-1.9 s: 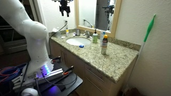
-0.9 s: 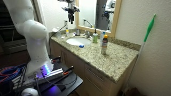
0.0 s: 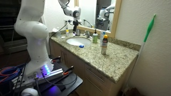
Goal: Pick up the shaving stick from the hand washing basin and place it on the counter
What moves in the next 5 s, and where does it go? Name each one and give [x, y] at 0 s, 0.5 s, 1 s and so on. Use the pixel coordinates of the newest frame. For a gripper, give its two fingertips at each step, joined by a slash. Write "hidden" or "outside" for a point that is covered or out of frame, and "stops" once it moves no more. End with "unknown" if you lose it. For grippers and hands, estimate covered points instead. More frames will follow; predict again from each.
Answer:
gripper: [74, 33]/[75, 31] [75, 39]/[77, 37] [76, 39]/[78, 37] [75, 39]/[78, 37] [75, 39]/[78, 37] [76, 40]/[78, 38] [77, 43]/[80, 41] [78, 45]/[81, 43] [79, 47]/[82, 45] [78, 47]/[81, 45] [78, 47]/[81, 45]

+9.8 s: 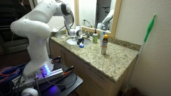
gripper: [79, 46]/[83, 44] [79, 46]/[82, 44] [79, 46]/[82, 44] [81, 46]/[84, 44] [80, 46]/[82, 45] [80, 46]/[81, 45] [77, 45]/[78, 44] [74, 42]/[75, 42] [75, 42]/[77, 40] [77, 43]/[79, 40] [78, 43]/[79, 40]

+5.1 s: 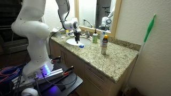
gripper: [78, 43]/[79, 41] [77, 45]/[77, 43] [77, 46]/[76, 44] [76, 45]/[76, 43] [76, 45]/[76, 43] [76, 46]/[76, 44] [77, 48]/[77, 45] [78, 48]/[78, 46] [78, 48]/[78, 46] [79, 47]/[79, 47] [78, 46]/[78, 46]

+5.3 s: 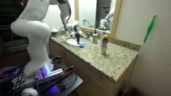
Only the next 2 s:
blue disposable razor: [81, 44] [85, 43] [87, 46] [91, 49] [93, 48]
small blue case: [81, 46] [82, 46] [84, 48] [87, 51] [88, 50]
gripper: [79, 44]/[79, 44] [81, 43]/[81, 43] [82, 47]/[83, 46] [88, 49]/[89, 48] [89, 47]/[90, 46]

